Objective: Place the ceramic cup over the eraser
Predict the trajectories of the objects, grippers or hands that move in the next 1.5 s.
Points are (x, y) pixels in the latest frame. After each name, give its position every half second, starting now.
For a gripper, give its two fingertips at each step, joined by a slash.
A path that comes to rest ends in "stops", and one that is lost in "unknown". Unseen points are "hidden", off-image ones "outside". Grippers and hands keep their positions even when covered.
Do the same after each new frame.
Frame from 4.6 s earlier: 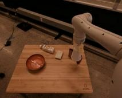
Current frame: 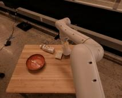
white ceramic cup: (67, 51) (67, 51) (70, 51) (71, 52)
robot gripper: (66, 48)/(67, 45) (67, 48)/(67, 45) (69, 48)/(69, 46) (71, 49)/(70, 46)

